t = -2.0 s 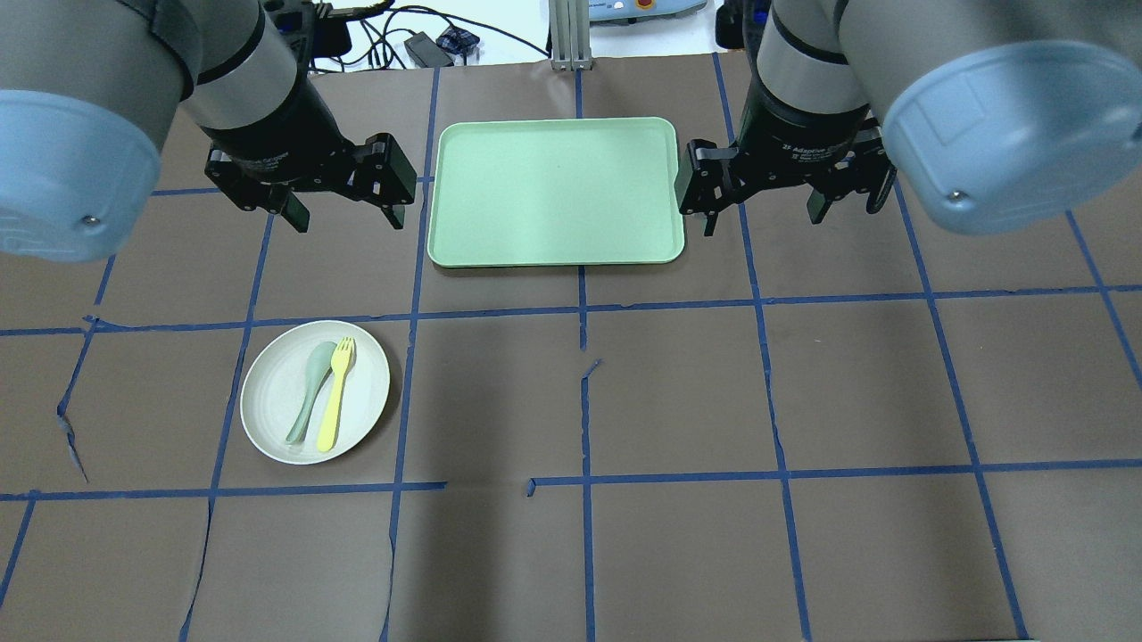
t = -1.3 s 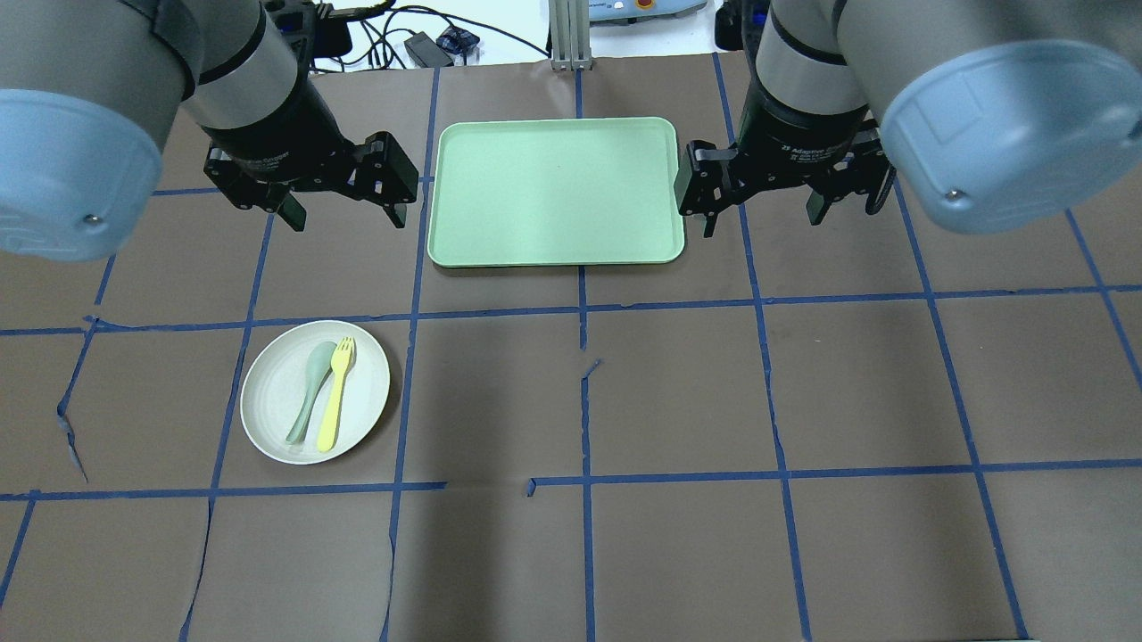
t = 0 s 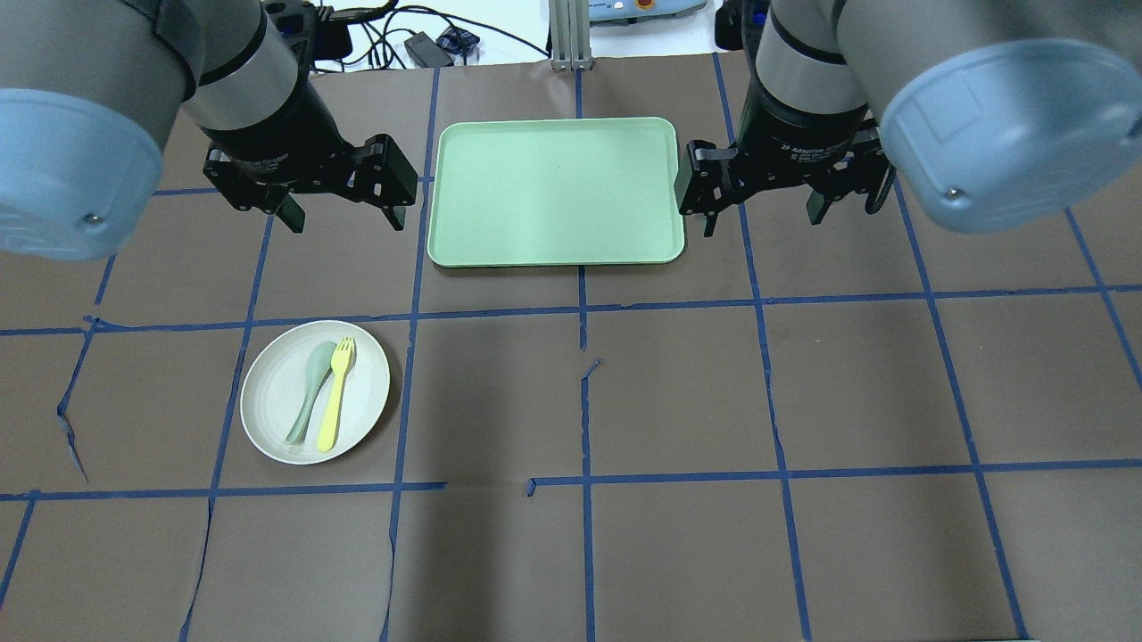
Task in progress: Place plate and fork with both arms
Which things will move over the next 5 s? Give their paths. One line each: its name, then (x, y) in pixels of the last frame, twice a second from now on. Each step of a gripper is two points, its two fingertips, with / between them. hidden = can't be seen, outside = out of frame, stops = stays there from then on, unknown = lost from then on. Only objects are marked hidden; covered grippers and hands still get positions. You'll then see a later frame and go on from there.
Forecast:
white round plate: (316, 391) (316, 391) (316, 391) (316, 391) (316, 391) (316, 391) (316, 391) (316, 391) (327, 372) (345, 339) (364, 307)
yellow plastic fork: (336, 394) (336, 394) (336, 394) (336, 394) (336, 394) (336, 394) (336, 394) (336, 394) (346, 375) (365, 343) (384, 310)
pale green spoon: (311, 391) (311, 391) (311, 391) (311, 391) (311, 391) (311, 391) (311, 391) (311, 391) (321, 373) (340, 341) (359, 310)
robot's left gripper: (305, 224)/(396, 220) (305, 224)/(396, 220) (305, 225)/(396, 221) (305, 225)/(396, 221) (305, 226)/(396, 222) (277, 258)/(363, 250) (204, 338)/(275, 323) (209, 393)/(267, 382) (237, 406)/(262, 401) (248, 396)/(251, 396) (296, 317)/(298, 316)

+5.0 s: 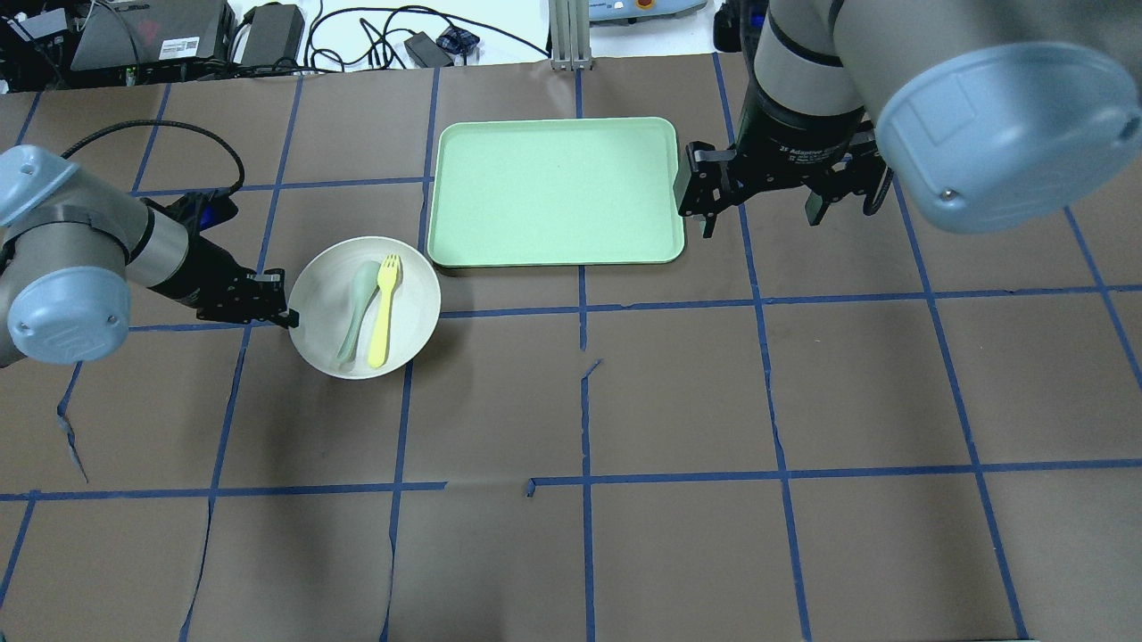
white round plate: (364, 307) (470, 194) (548, 164) (551, 170) stops
yellow plastic fork: (384, 310) (484, 198) (560, 169) stops
pale green spoon: (359, 310) (459, 206) (537, 177) (541, 189) (544, 198) stops
robot's left gripper: (296, 317)/(298, 316) (400, 206)/(402, 204) (479, 178)/(481, 177) (460, 187)/(491, 175) (381, 172)/(447, 154) (314, 214)/(399, 193) (307, 267)/(394, 244) stops
robot's right gripper: (707, 226)/(803, 215) (707, 227)/(802, 216) (707, 226)/(802, 216) (707, 226)/(802, 215) (707, 226)/(802, 216) (704, 225)/(799, 216) (667, 153)/(752, 147) (602, 87)/(669, 82) (553, 130)/(609, 120) (541, 134)/(591, 113) (544, 145)/(582, 118)

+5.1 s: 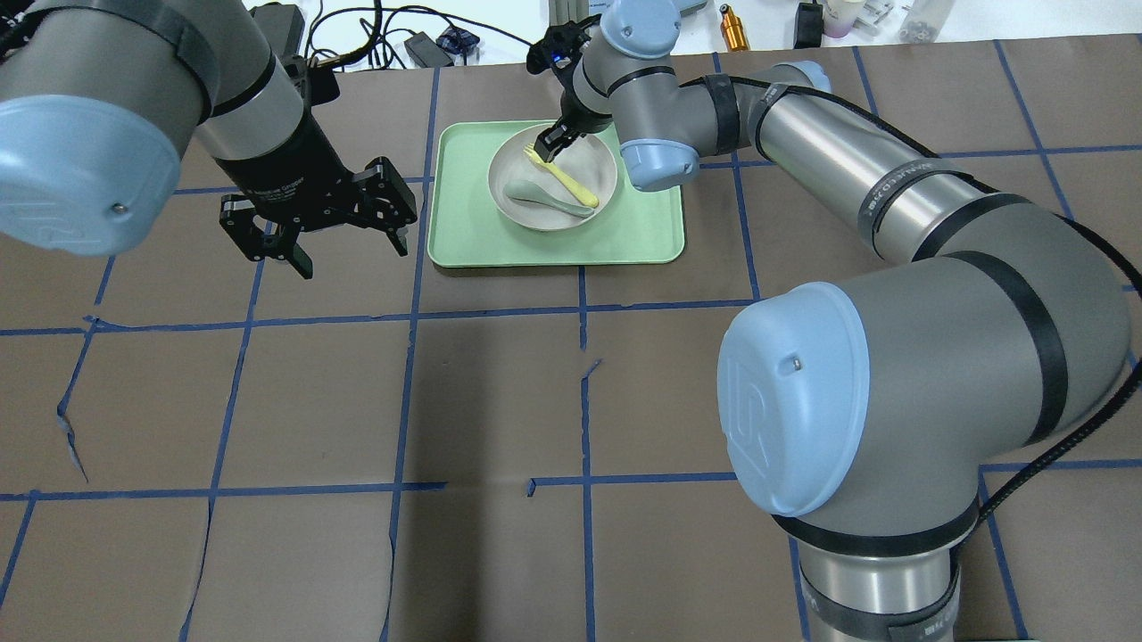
yellow plastic fork: (562, 175) (562, 175) (562, 175) (568, 176) (573, 176) (576, 165) (621, 157) (646, 161) (662, 169) (664, 183) (664, 185)
robot's right gripper: (548, 149)/(580, 126) (547, 156)/(569, 140) (546, 165)/(567, 148) (552, 173)/(571, 158) (565, 174)/(573, 167) (568, 160)/(572, 157) (609, 139)/(613, 137) (651, 161)/(655, 160) (658, 160)/(663, 160) (652, 169)/(661, 170) (658, 154)/(717, 157)

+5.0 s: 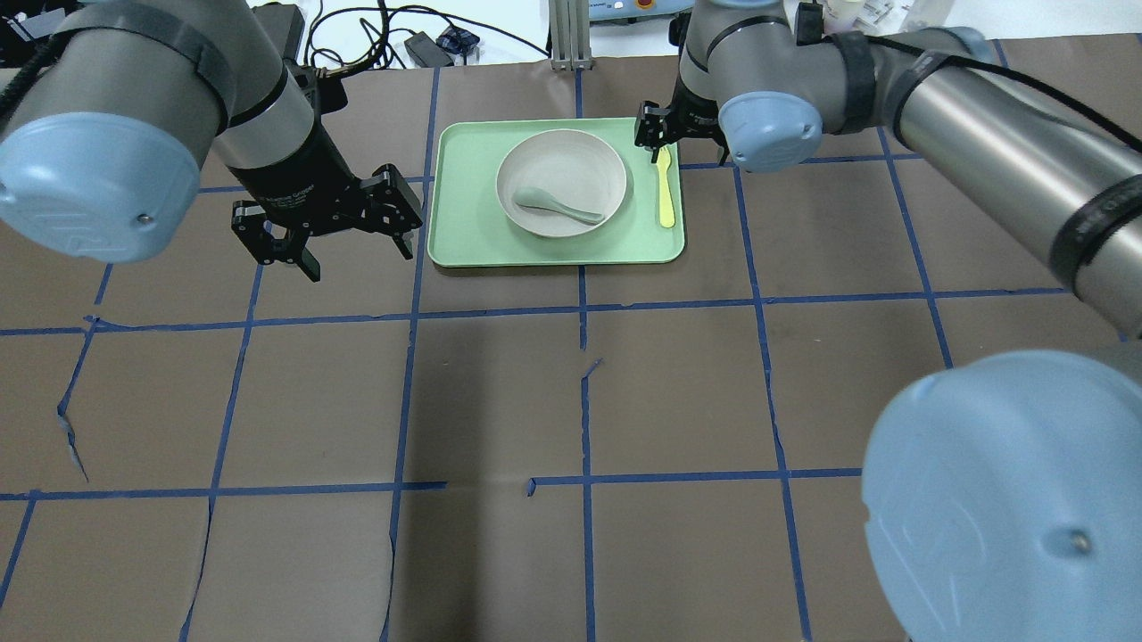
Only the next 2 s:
robot's left gripper: (321, 273)/(404, 252) (319, 274)/(403, 252) (304, 269)/(391, 248) (292, 244)/(383, 225) (298, 241)/(389, 224)
robot's right gripper: (658, 154)/(717, 157) (759, 132)/(843, 132) (800, 192)/(892, 180) (792, 200)/(883, 188) (780, 182)/(871, 171)

